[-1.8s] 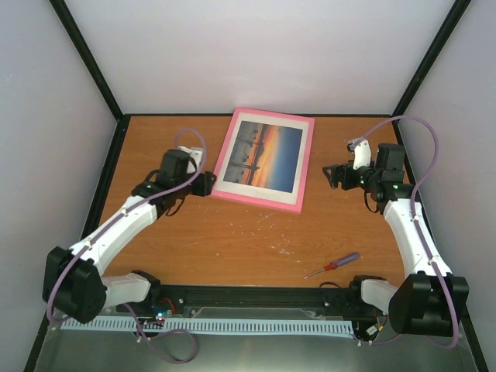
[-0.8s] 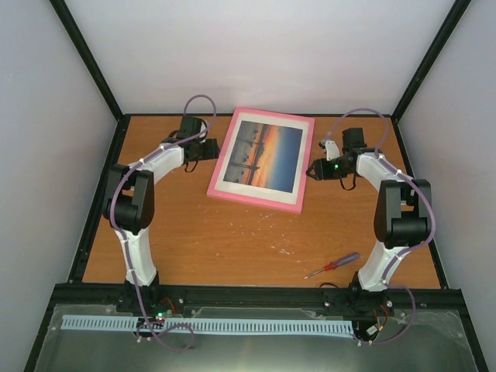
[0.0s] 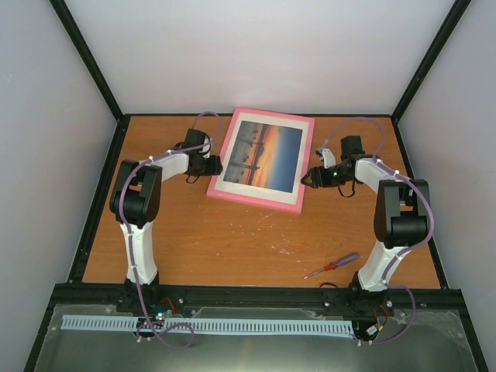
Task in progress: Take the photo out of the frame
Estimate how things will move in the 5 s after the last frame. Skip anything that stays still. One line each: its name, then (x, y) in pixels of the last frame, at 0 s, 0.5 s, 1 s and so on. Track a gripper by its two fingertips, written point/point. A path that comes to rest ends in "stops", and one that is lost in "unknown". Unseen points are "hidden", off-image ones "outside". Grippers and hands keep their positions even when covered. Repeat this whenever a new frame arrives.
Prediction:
pink picture frame with sunset photo: (264, 157) (266, 159) (267, 159) (268, 160) (268, 161) (264, 174) (259, 192) stops
robot's left gripper: (208, 170)/(222, 169) (213, 192)/(227, 191) (211, 186)/(225, 185) (213, 170)/(224, 168) (221, 176)/(229, 175) (216, 200)/(221, 199) (208, 215)/(219, 213) (196, 171)/(220, 170) (190, 165)/(217, 170) (185, 167)/(213, 172) (173, 163)/(203, 165)
robot's right gripper: (301, 182)/(312, 181) (301, 183)/(311, 182) (301, 184)/(311, 183) (302, 182)/(313, 180) (302, 182)/(312, 180) (300, 179)/(309, 171) (279, 235)/(281, 221) (285, 251)/(285, 237) (288, 253)/(288, 241) (287, 252)/(287, 241) (286, 249)/(286, 241)

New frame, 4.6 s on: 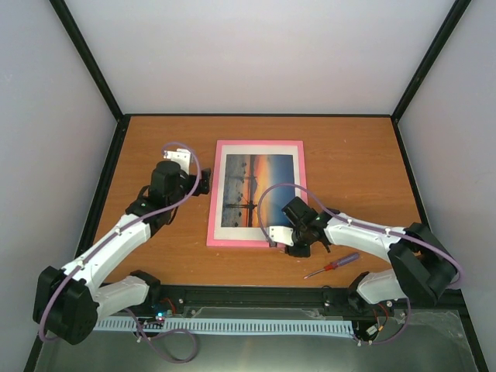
pink picture frame with sunset photo: (259, 192) (259, 192) (263, 189) (261, 189) (261, 190) (260, 192) (257, 193) (257, 194) (258, 189) (259, 179) (255, 157)
robot's left gripper: (180, 166)/(210, 170) (180, 164)/(207, 169) (233, 189)/(247, 208) (250, 215)/(255, 235) (255, 228)/(256, 246) (253, 222)/(253, 237) (255, 224)/(254, 231) (249, 219)/(249, 226) (260, 198)/(261, 206) (273, 175)/(276, 183) (274, 144)/(279, 151)
robot's right gripper: (286, 251)/(286, 241) (286, 247)/(286, 243) (288, 238)/(288, 234) (285, 235)/(286, 230) (284, 235)/(285, 231) (285, 237)/(286, 232) (285, 238)/(285, 233) (290, 214)/(293, 198) (305, 211)/(308, 184) (319, 184)/(332, 157) (326, 178)/(341, 151)

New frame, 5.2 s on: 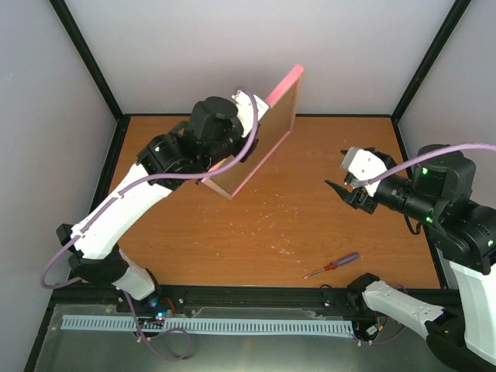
pink picture frame with sunset photo: (250, 136) (246, 133) (243, 140) (250, 165) (254, 181) (254, 182) (253, 182) (255, 185) (258, 190) (259, 193) (260, 198)
robot's left gripper: (252, 120)/(258, 126) (237, 101)/(244, 103) (207, 121)/(213, 119) (203, 156)/(207, 153) (203, 163)/(206, 160) (205, 168)/(208, 165) (204, 170)/(207, 167) (186, 175)/(201, 165) (165, 171)/(184, 163) (171, 183)/(190, 177) (179, 184)/(195, 181)
robot's right gripper: (327, 179)/(342, 152) (318, 183)/(332, 158) (301, 198)/(312, 179) (294, 213)/(305, 198) (299, 204)/(312, 190) (281, 229)/(285, 211) (267, 233)/(268, 219) (258, 224)/(258, 221) (254, 226)/(254, 224) (262, 237)/(262, 234) (267, 238)/(268, 227)

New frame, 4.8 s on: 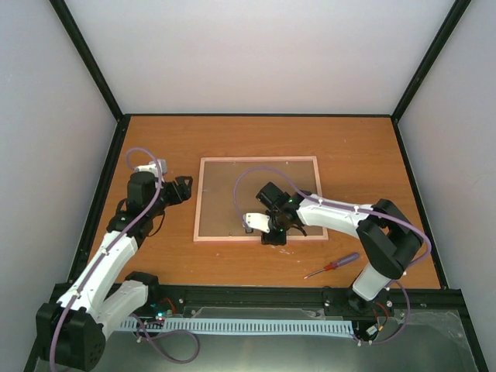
purple and red screwdriver: (334, 264) (334, 264) (334, 264) (334, 264) (334, 264) (326, 260) (316, 252) (308, 243) (292, 227) (286, 220) (289, 220)
robot's left gripper: (172, 184)/(192, 179) (215, 189)/(225, 194) (281, 230)/(289, 242) (312, 259)/(316, 272) (313, 267)/(316, 275) (304, 267)/(305, 268) (295, 260)/(295, 261) (287, 254)/(287, 255) (266, 241)/(267, 242) (270, 231)/(271, 232) (272, 231)/(273, 232)
robot's right gripper: (263, 243)/(264, 233) (305, 199)/(313, 187) (318, 193)/(334, 183) (322, 189)/(339, 180) (324, 188)/(340, 179) (324, 189)/(340, 180) (323, 188)/(340, 180) (323, 188)/(340, 179) (307, 191)/(320, 180) (301, 209)/(303, 198) (295, 216)/(295, 208)

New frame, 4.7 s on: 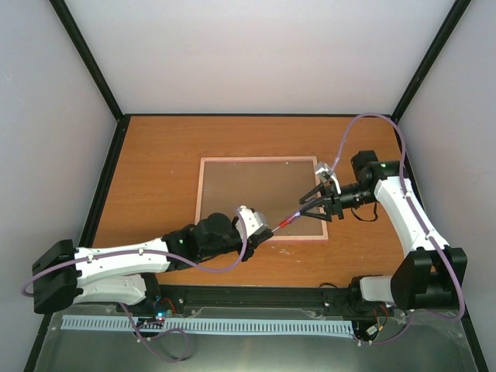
pink picture frame with sunset photo: (260, 198) (260, 198) (260, 198) (260, 198) (260, 198) (260, 198) (267, 207) (274, 216) (279, 222) stops
purple and red screwdriver: (288, 221) (290, 219) (289, 219) (290, 210) (285, 188) (262, 182) (256, 185) (251, 188) (244, 191) (234, 191) (234, 190)
robot's left gripper: (271, 232)/(272, 233) (272, 231)/(273, 231) (272, 230)/(272, 230) (254, 210)/(269, 223) (191, 210)/(208, 206) (194, 218)/(205, 214) (201, 215)/(204, 214) (213, 228)/(217, 228) (210, 233)/(217, 232) (212, 230)/(219, 229) (214, 228)/(218, 228)
robot's right gripper: (300, 212)/(300, 202) (294, 216)/(294, 209) (294, 213)/(294, 209) (294, 206)/(295, 203) (285, 185)/(287, 182) (259, 179)/(261, 176) (259, 179)/(261, 176) (258, 181)/(259, 178) (237, 190)/(239, 187) (230, 190)/(231, 187) (229, 190)/(230, 187)

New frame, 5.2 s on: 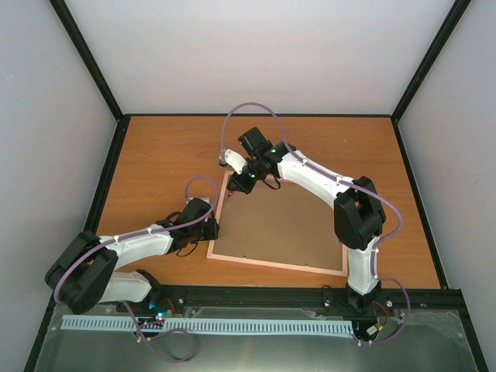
purple and red screwdriver: (234, 189) (232, 188) (237, 179) (233, 187) (230, 186) (230, 185) (246, 168) (240, 180) (234, 186) (229, 187) (228, 188)
robot's left gripper: (214, 228)/(218, 228) (214, 227)/(218, 227) (214, 227)/(218, 227) (214, 227)/(218, 227) (214, 227)/(218, 227) (214, 227)/(218, 227) (214, 227)/(218, 227) (207, 220)/(219, 218) (211, 219)/(221, 218) (215, 218)/(219, 218) (215, 218)/(219, 218)
robot's right gripper: (229, 188)/(231, 185) (229, 186)/(231, 183) (233, 178)/(235, 175) (228, 188)/(230, 185) (226, 185)/(229, 182) (225, 185)/(227, 182) (246, 164)/(249, 160) (235, 181)/(237, 178) (230, 185)/(232, 182) (223, 187)/(225, 183) (223, 188)/(225, 185)

